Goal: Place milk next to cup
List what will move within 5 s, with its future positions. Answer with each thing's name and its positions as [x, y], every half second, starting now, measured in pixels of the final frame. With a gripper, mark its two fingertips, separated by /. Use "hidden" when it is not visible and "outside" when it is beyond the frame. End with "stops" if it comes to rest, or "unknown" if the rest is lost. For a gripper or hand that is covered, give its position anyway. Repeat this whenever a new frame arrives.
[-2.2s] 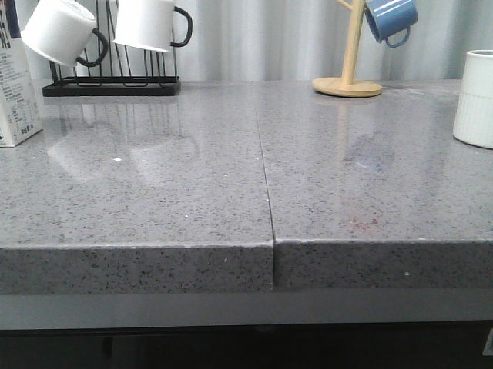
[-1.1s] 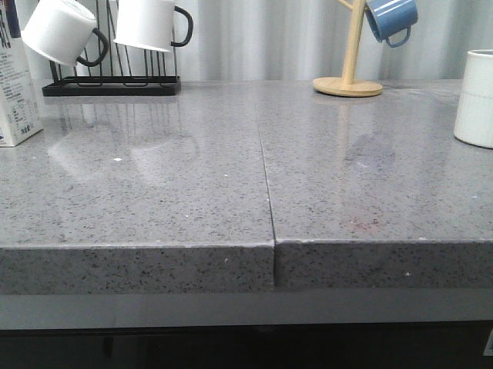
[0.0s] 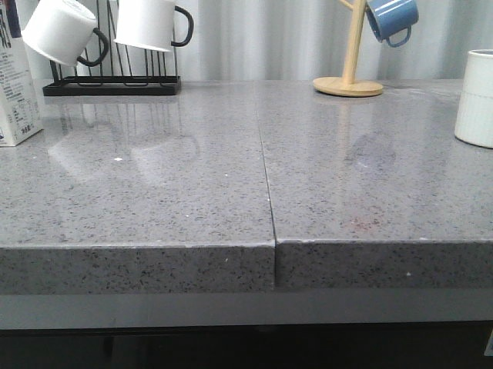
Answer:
white HOME mug: [490, 98] [490, 98] [491, 95] [491, 91] [403, 71] [307, 60] [277, 93] [273, 97] stops
robot's right gripper: outside outside outside outside [472, 60]/[475, 59] [336, 75]/[339, 75] [311, 108]/[313, 107] [300, 112]/[324, 110] [312, 101]/[338, 99] [356, 68]/[387, 66] [442, 41]/[481, 38]

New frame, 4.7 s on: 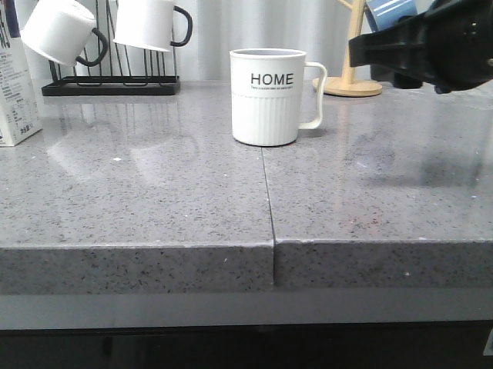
robot's right gripper: [375, 63]/[408, 61] outside outside outside outside outside stops

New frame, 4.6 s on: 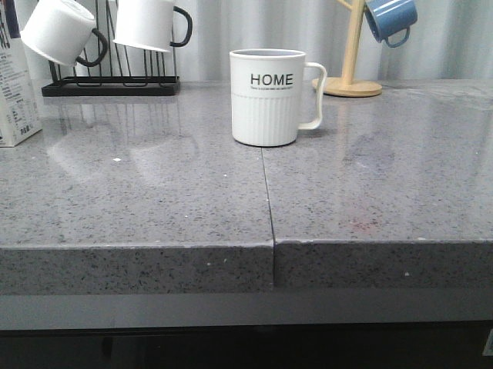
blue and white milk carton: [5, 74] [5, 74] [5, 74] [6, 72] [8, 67] [29, 65] [78, 50] [124, 45] [167, 44] [173, 57] [176, 66]
robot's left gripper: outside outside outside/[36, 70] [16, 85]/[61, 81] [33, 78]/[62, 77] [72, 71]/[99, 70] [116, 62]/[142, 59] outside [208, 40]/[236, 34] [214, 66]/[241, 61] [217, 67]/[246, 62]

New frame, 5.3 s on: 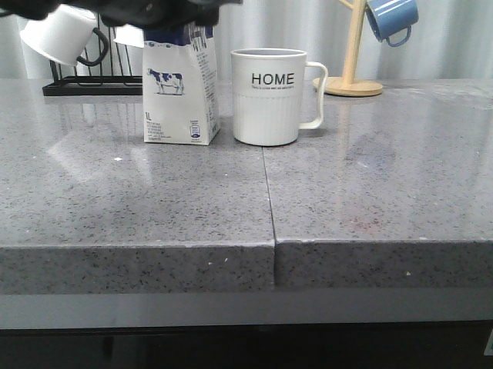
robot's left gripper: [214, 56]/[262, 47] [207, 62]/[266, 53] [183, 49]/[249, 37] outside outside outside outside outside outside outside outside

